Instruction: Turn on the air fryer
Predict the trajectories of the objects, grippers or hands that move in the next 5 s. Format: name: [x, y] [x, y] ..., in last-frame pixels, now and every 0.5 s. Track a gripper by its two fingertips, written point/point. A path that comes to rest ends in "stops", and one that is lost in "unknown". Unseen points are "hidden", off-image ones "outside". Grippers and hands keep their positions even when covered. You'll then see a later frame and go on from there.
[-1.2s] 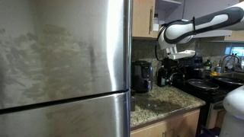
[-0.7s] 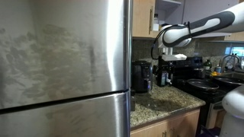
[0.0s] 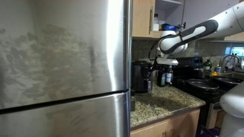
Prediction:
gripper: [160, 77]/[150, 76] [161, 82]/[152, 83] [156, 80]/[147, 80] [155, 75]/[147, 75] [155, 74]/[147, 74] [155, 74]/[147, 74] [155, 74]/[147, 74] [154, 73]/[146, 73] [152, 74]/[144, 75] [152, 75]/[144, 76] [149, 77]/[142, 78]

